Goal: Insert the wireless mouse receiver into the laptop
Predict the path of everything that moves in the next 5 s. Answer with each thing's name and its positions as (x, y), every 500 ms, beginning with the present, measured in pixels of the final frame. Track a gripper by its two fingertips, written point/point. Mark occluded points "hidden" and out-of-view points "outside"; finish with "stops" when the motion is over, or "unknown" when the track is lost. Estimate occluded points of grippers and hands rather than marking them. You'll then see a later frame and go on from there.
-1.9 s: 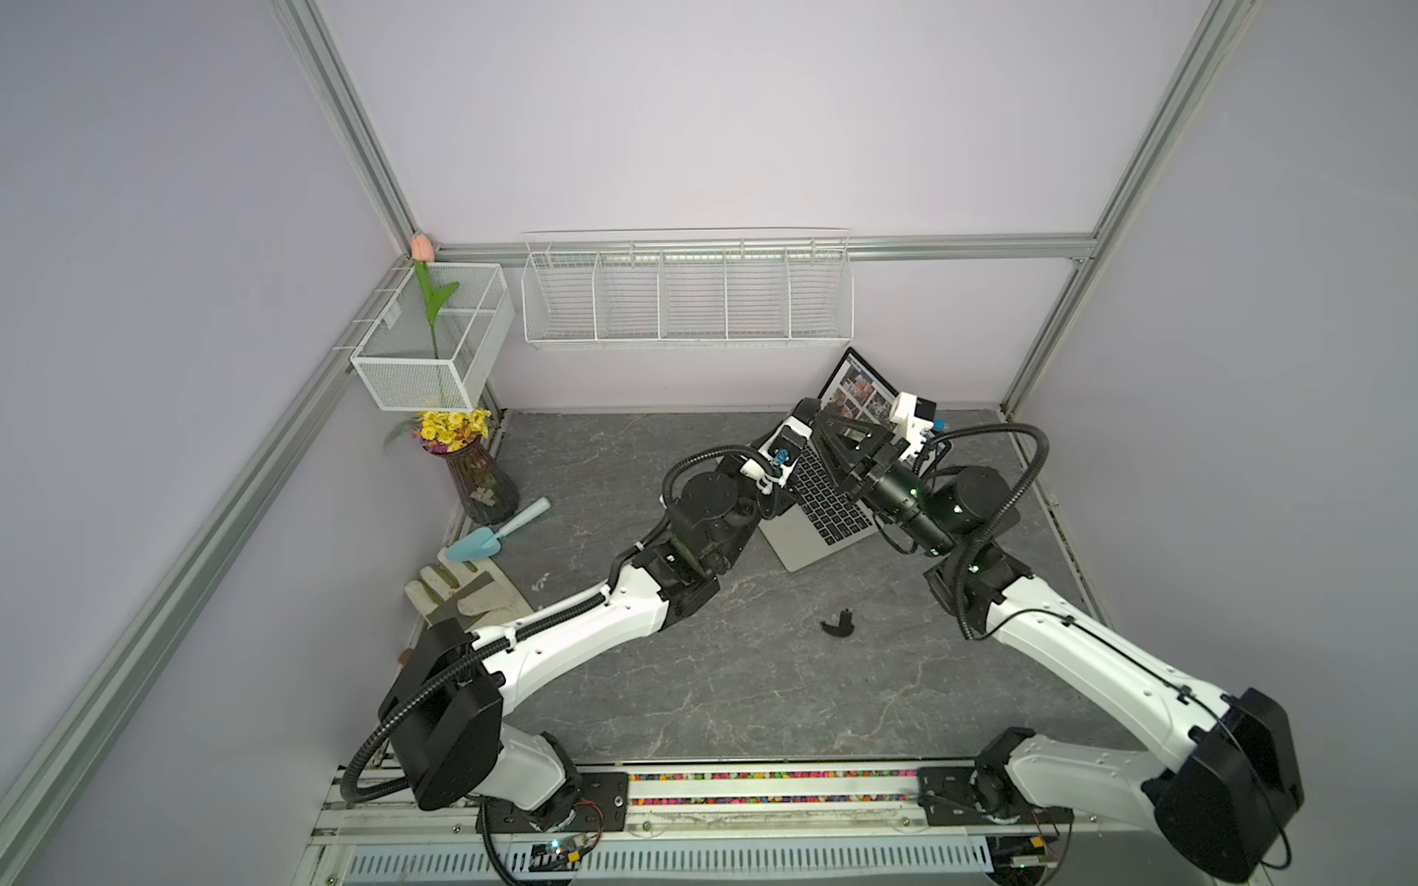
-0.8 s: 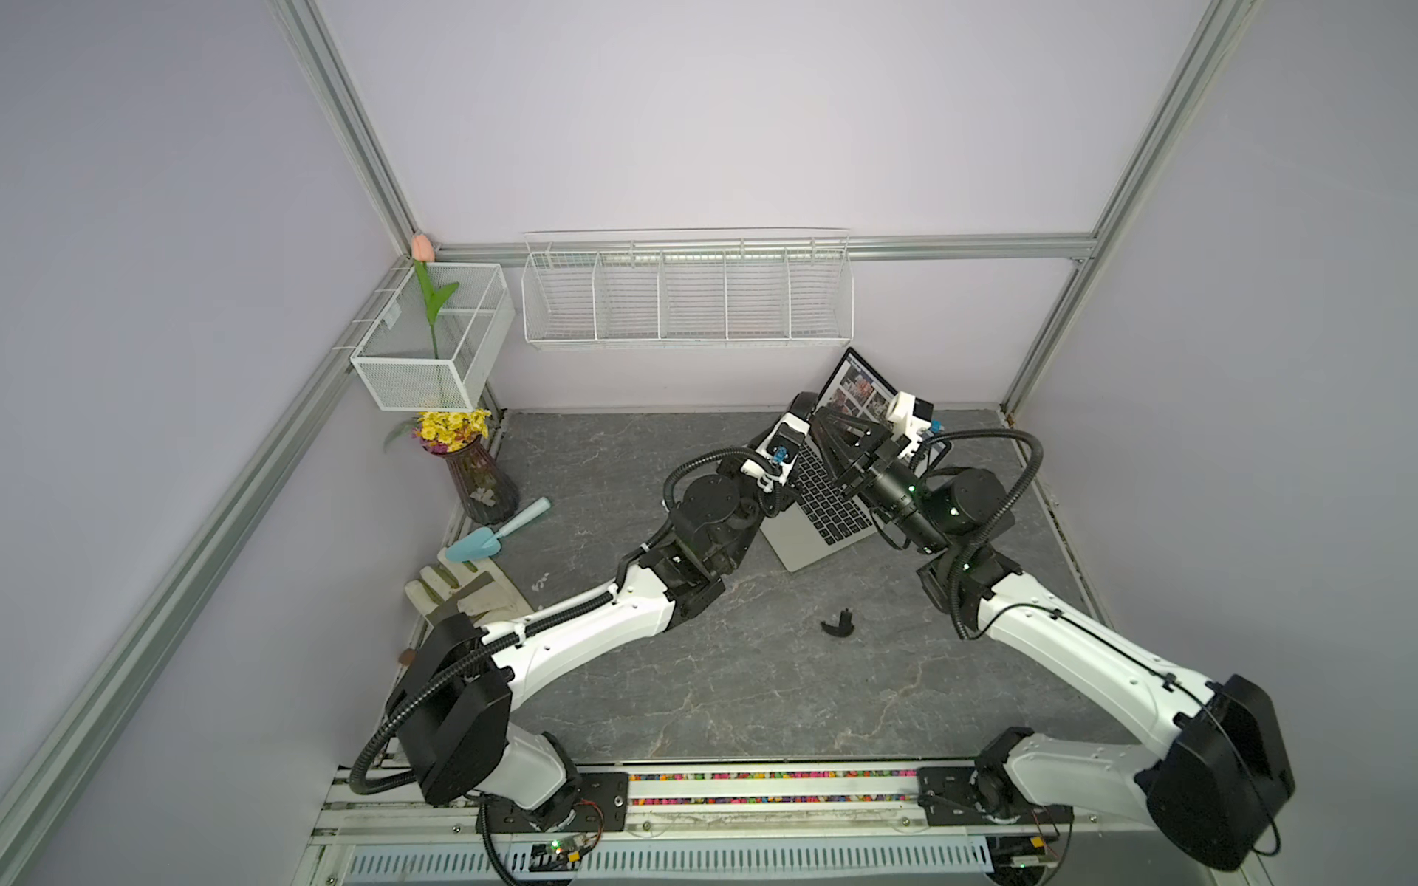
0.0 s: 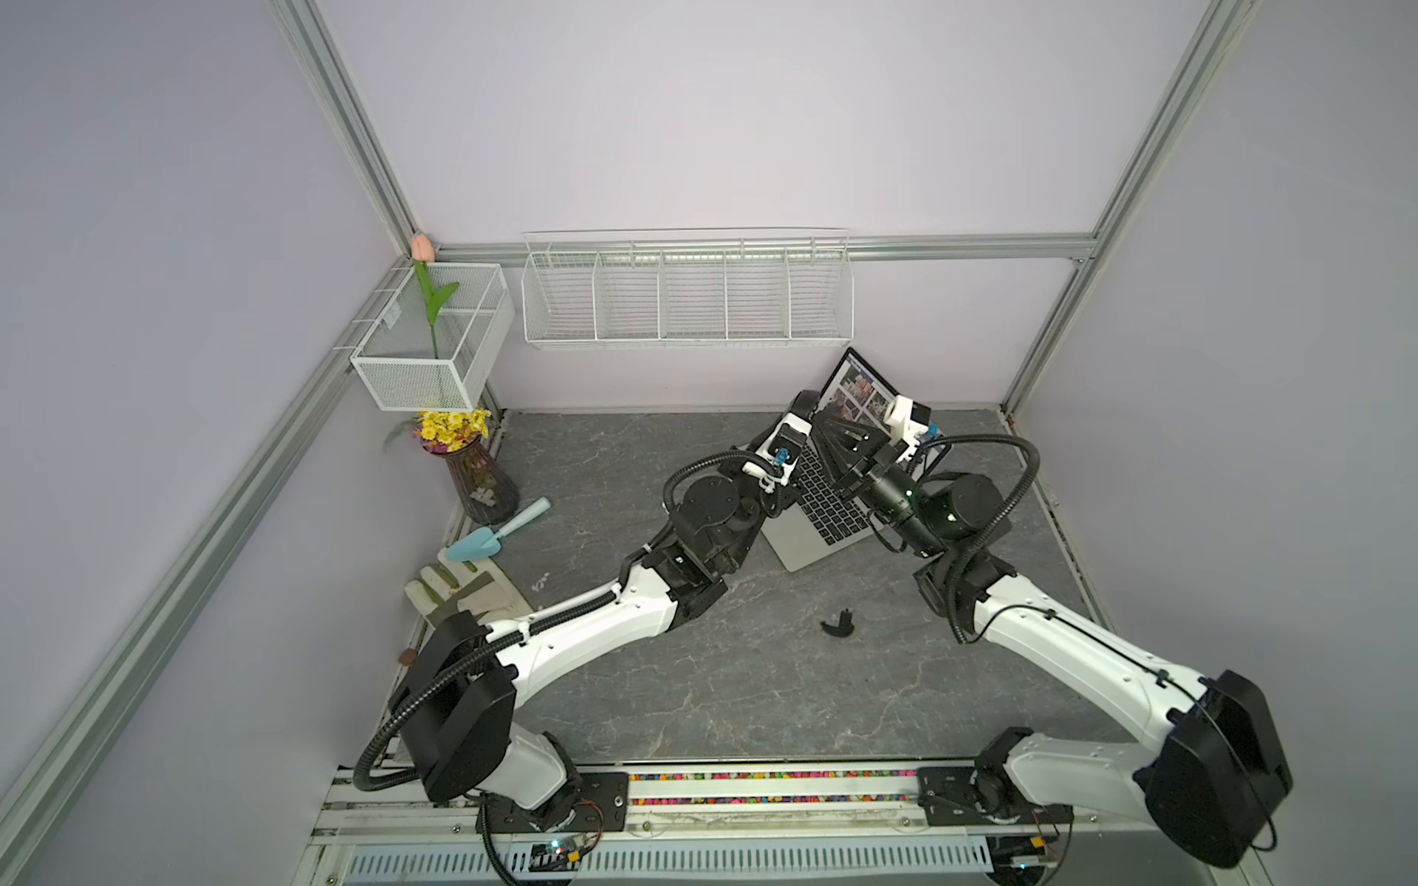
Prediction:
black wireless mouse: (806, 408) (806, 405) (802, 410) (802, 410) (798, 408) (798, 406) (799, 404) (800, 410) (782, 417) (799, 583) (754, 643)
small USB receiver: hidden hidden hidden hidden hidden hidden hidden (813, 432) (833, 443) (891, 503) (893, 539)
robot's left gripper: (784, 416)/(800, 425) (785, 412)/(801, 422) (781, 416)/(796, 426) (782, 416)/(797, 426) (779, 414)/(794, 424) (778, 413)/(793, 423) (778, 411)/(793, 421) (782, 421)/(796, 431) (755, 409)/(770, 416) (780, 571)/(783, 584) (763, 633)/(760, 646)
robot's right gripper: (823, 414)/(816, 422) (823, 412)/(817, 419) (821, 414)/(817, 420) (819, 414)/(815, 419) (816, 413)/(813, 418) (814, 411)/(811, 415) (815, 410)/(814, 411) (824, 427)/(824, 428) (835, 434)/(834, 435) (896, 508)/(897, 508) (897, 541)/(898, 541)

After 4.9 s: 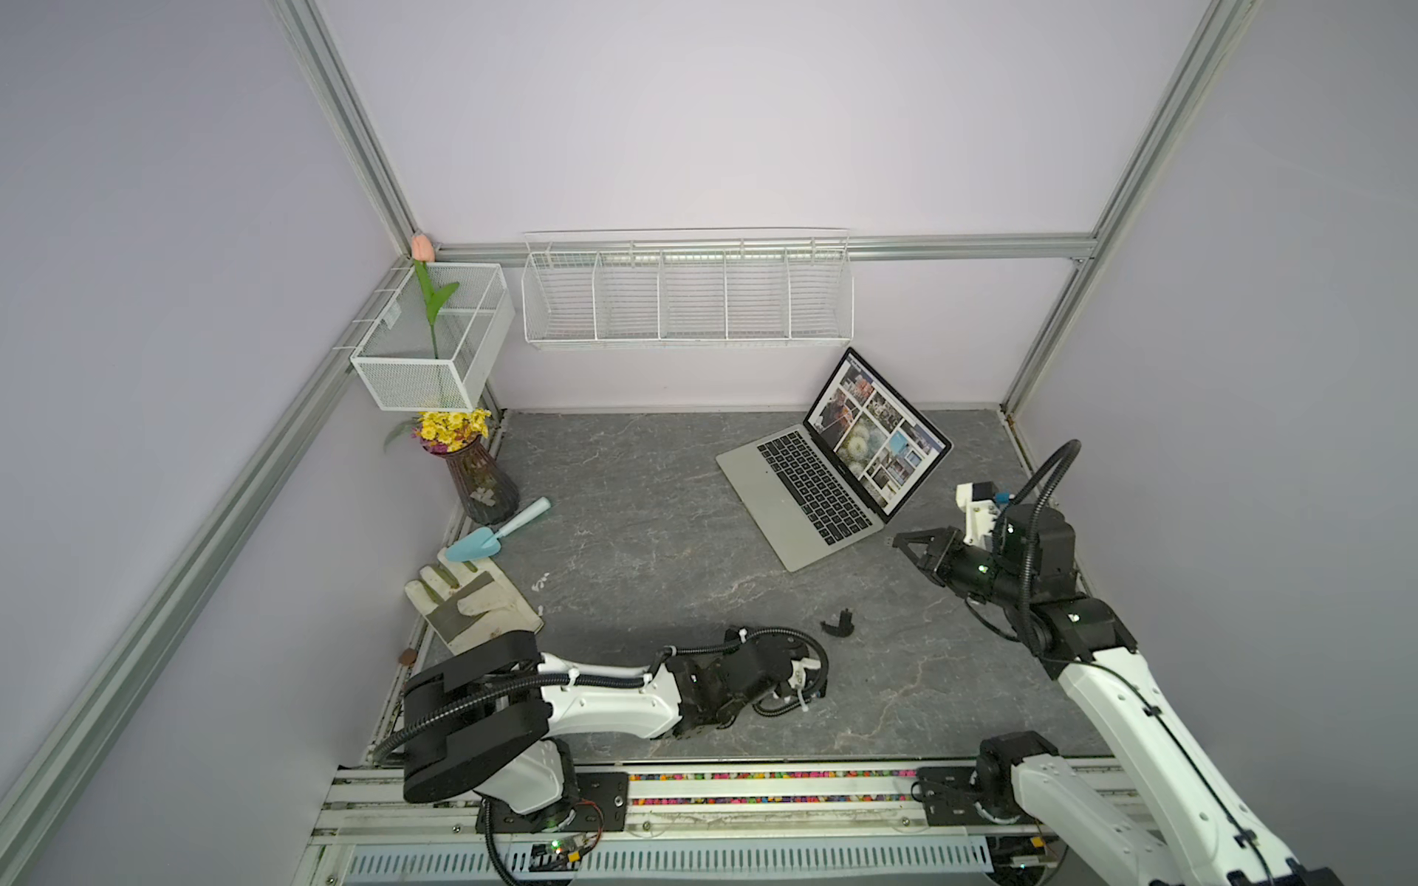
small USB receiver: (893, 538) (893, 543) (897, 544) (901, 546) (904, 547) (896, 560) (910, 556) (919, 554) (919, 555) (919, 556) hidden
robot's left gripper: (764, 627)/(762, 641) (763, 622)/(757, 652) (734, 599)/(728, 656) (715, 435)/(767, 454) (709, 451)/(749, 443) (730, 456)/(763, 451) (729, 495)/(769, 492) (721, 468)/(760, 461) (723, 482)/(761, 473) stops
robot's right gripper: (898, 538)/(899, 538) (899, 541)/(899, 541) (902, 539)/(902, 540) (898, 546)/(898, 547) (914, 542)/(915, 543) (904, 556)/(905, 556) (917, 553)/(918, 554) (926, 551)/(927, 551) (925, 551)/(927, 553) (922, 549)/(929, 557) (904, 530)/(942, 526)

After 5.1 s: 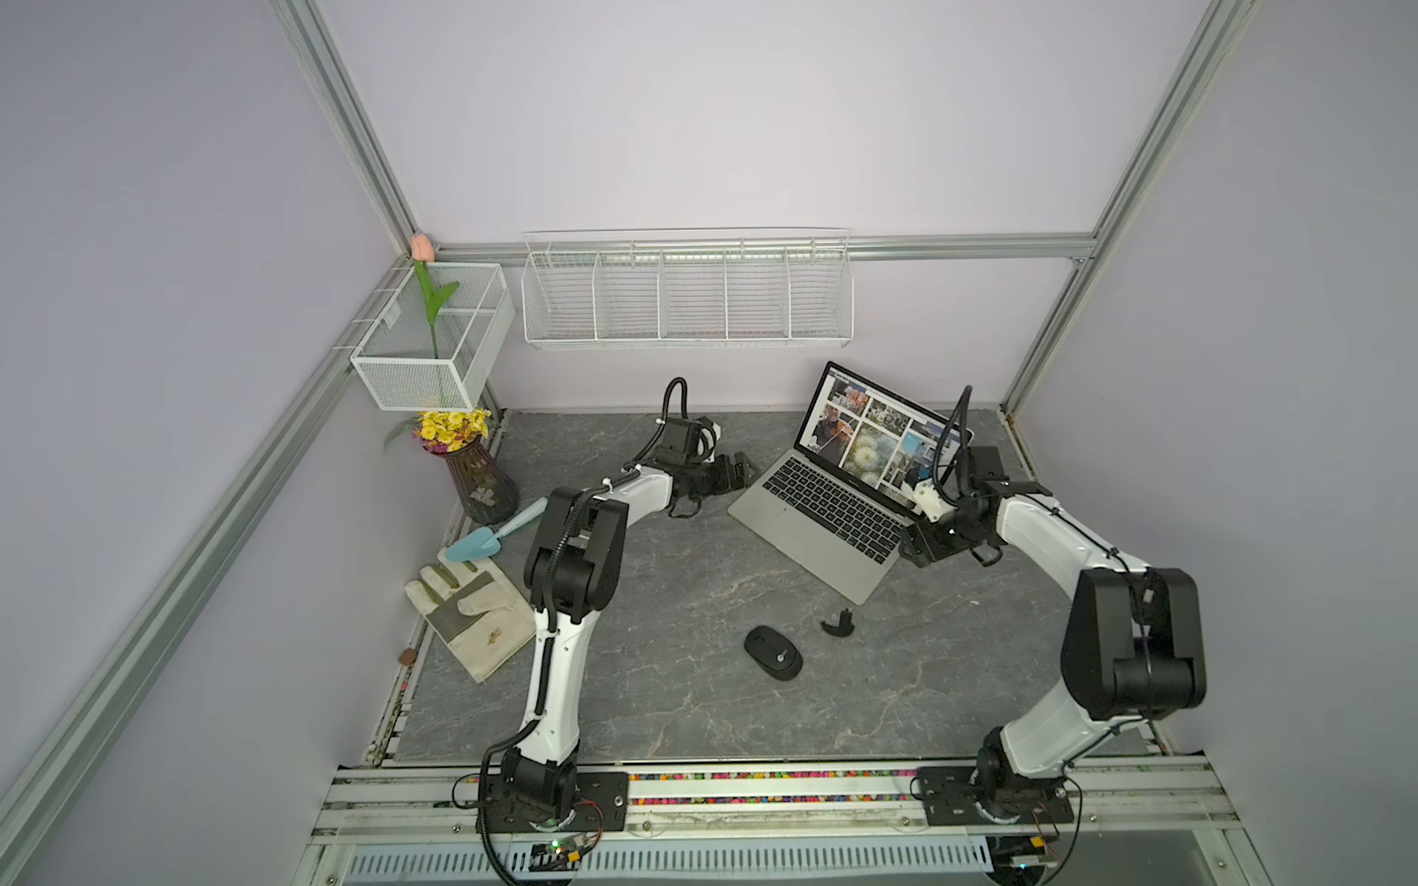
robot's right gripper: (904, 550)/(938, 536) (921, 570)/(935, 548) (918, 567)/(926, 550) (920, 561)/(924, 553) (922, 561)/(924, 556) (925, 552)/(927, 548) (918, 553)/(920, 548) (915, 551)/(918, 547) stops

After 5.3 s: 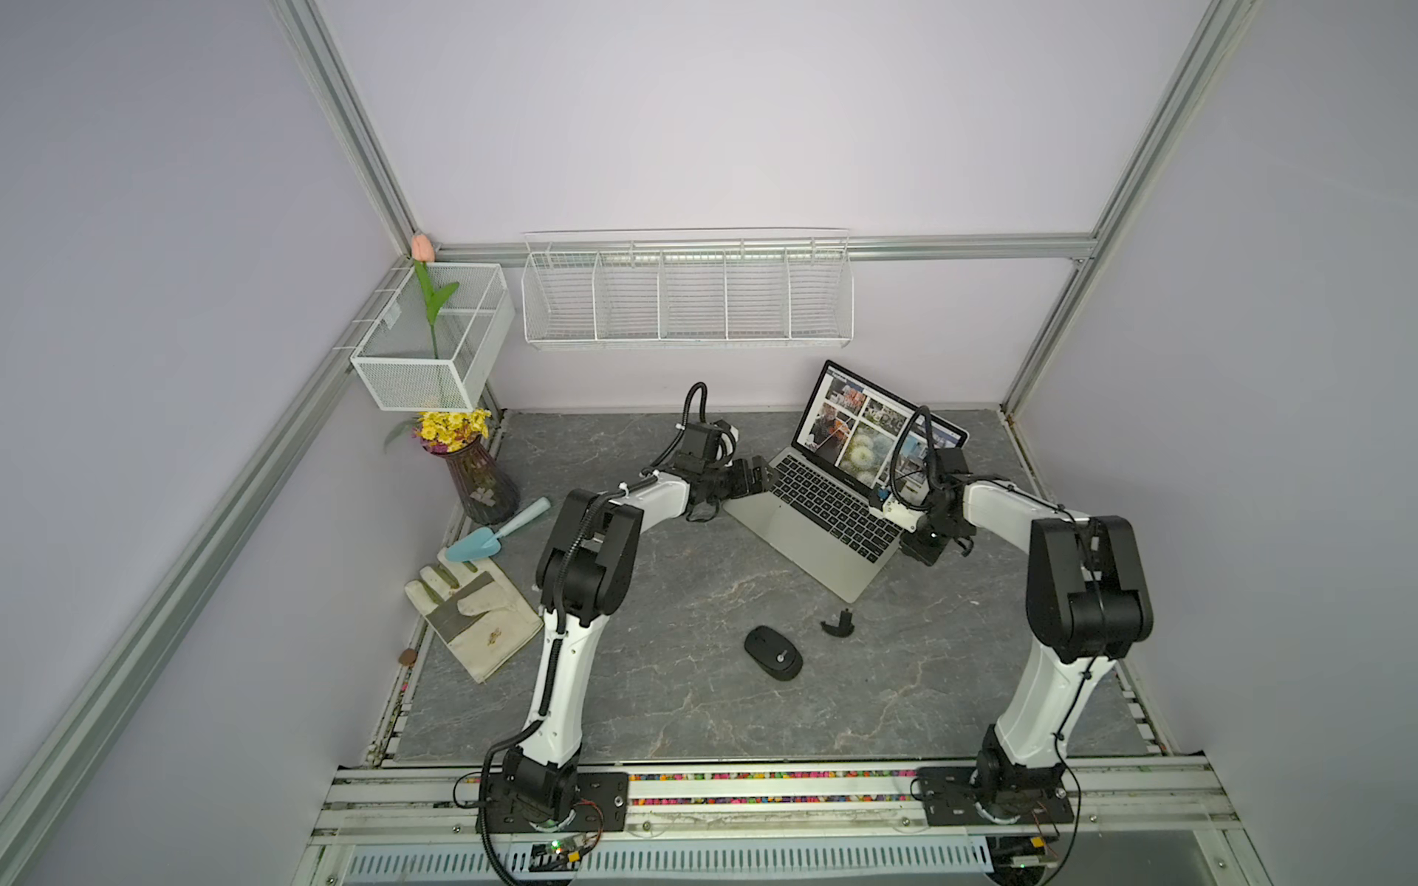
robot's right gripper: (907, 550)/(910, 546) (909, 549)/(911, 545) (912, 548)/(915, 544) (908, 546)/(910, 542) (904, 546)/(906, 542) (909, 548)/(911, 544) (913, 552)/(916, 548) (910, 553)/(913, 549) (901, 555)/(919, 534) (913, 551)/(939, 539) (905, 559)/(919, 550)

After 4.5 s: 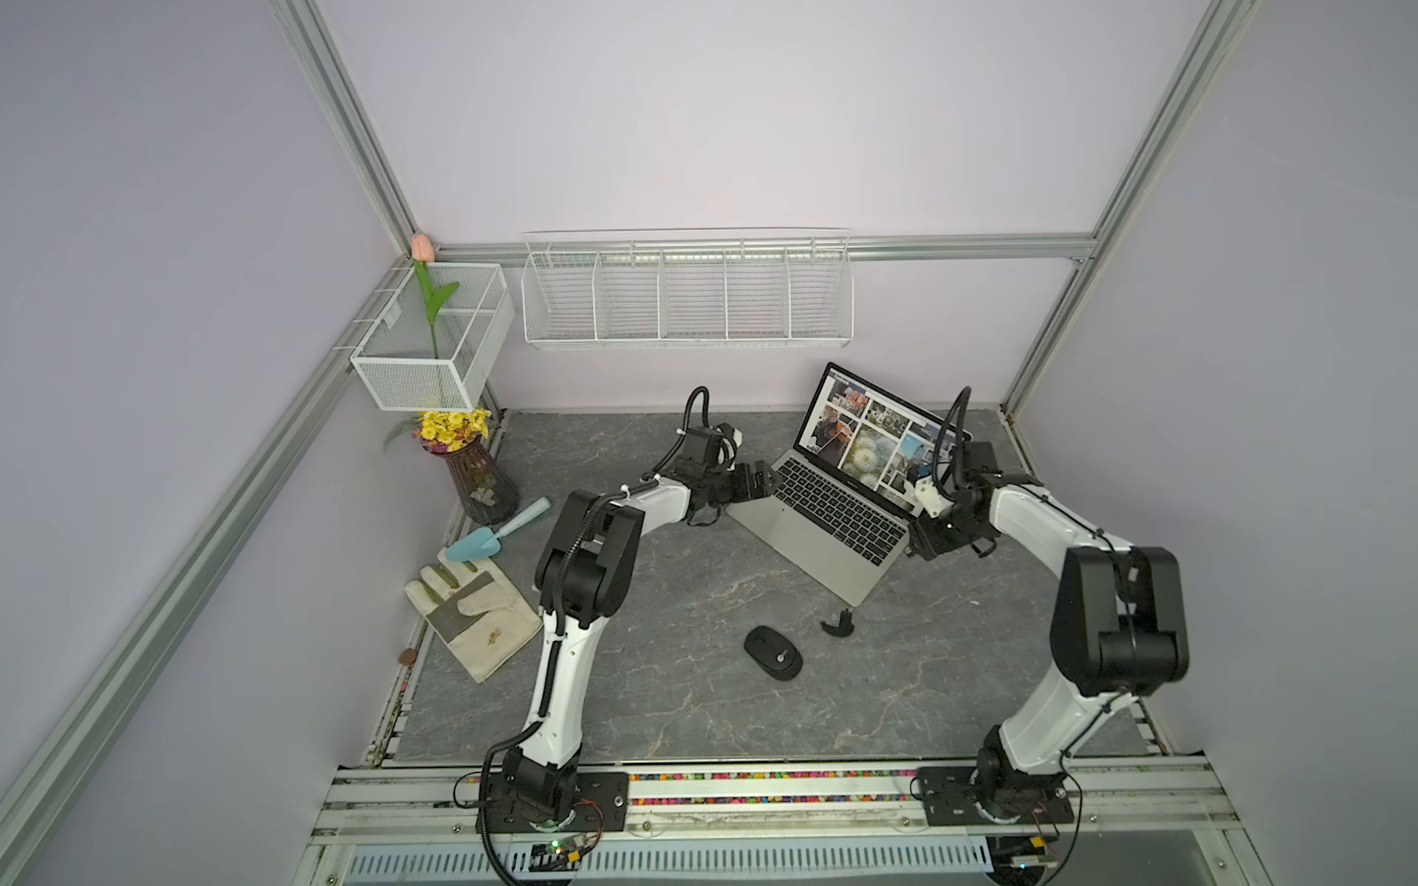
robot's right gripper: (915, 545)/(942, 533) (905, 560)/(919, 549) (908, 559)/(917, 553) (915, 558)/(924, 552) (917, 558)/(930, 548) (914, 556)/(922, 547) stops

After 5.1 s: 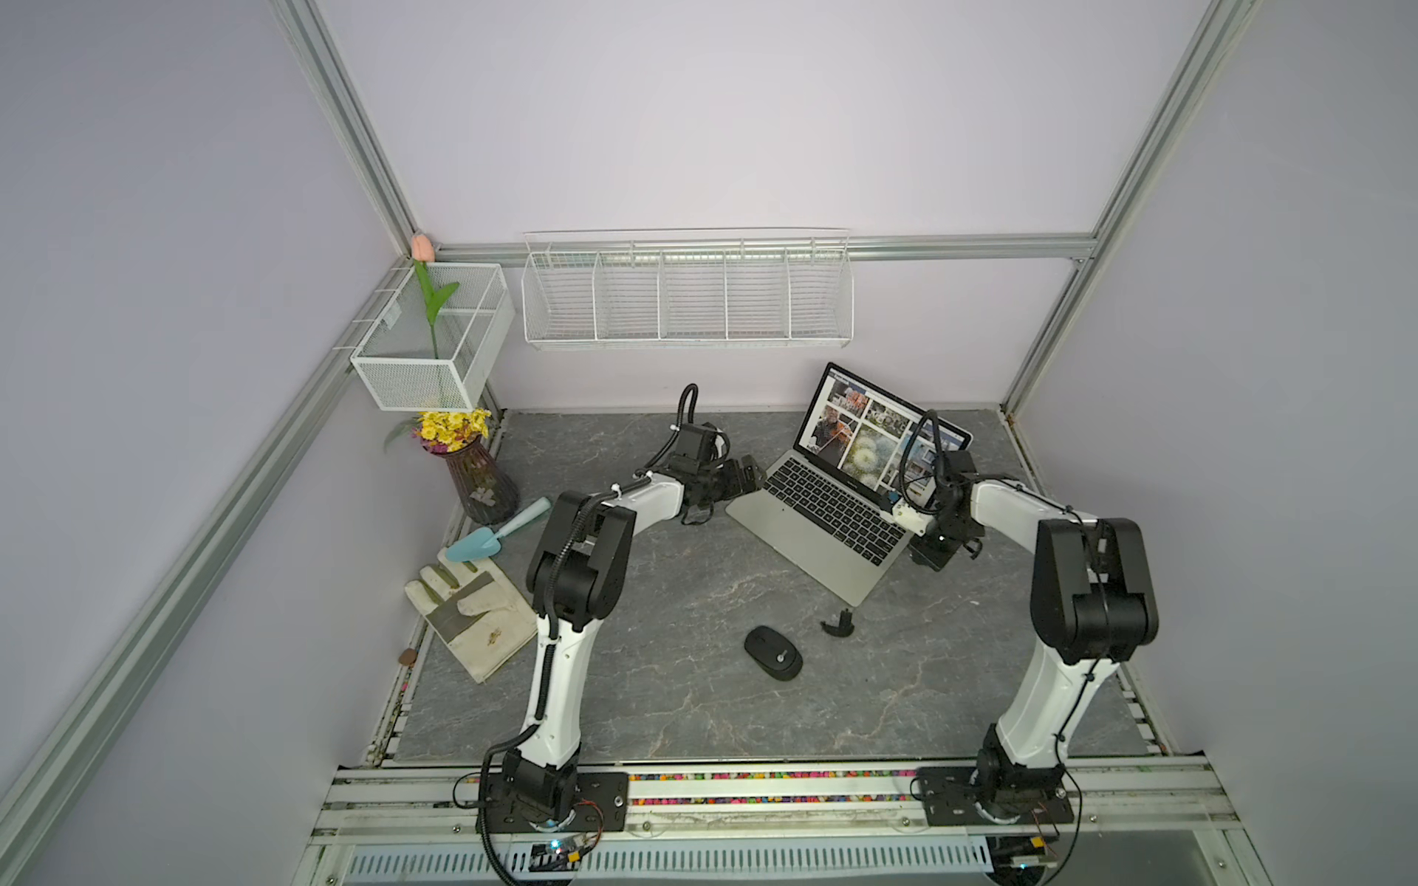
robot's right gripper: (919, 559)/(922, 556) (914, 551)/(917, 547) (912, 552)/(915, 549) (908, 552)/(911, 549) (910, 554)/(912, 551) (910, 553)/(913, 549) (909, 552)/(912, 548) (907, 549)/(910, 545) (902, 554)/(911, 541) (914, 507)/(960, 503) (887, 530)/(922, 558)

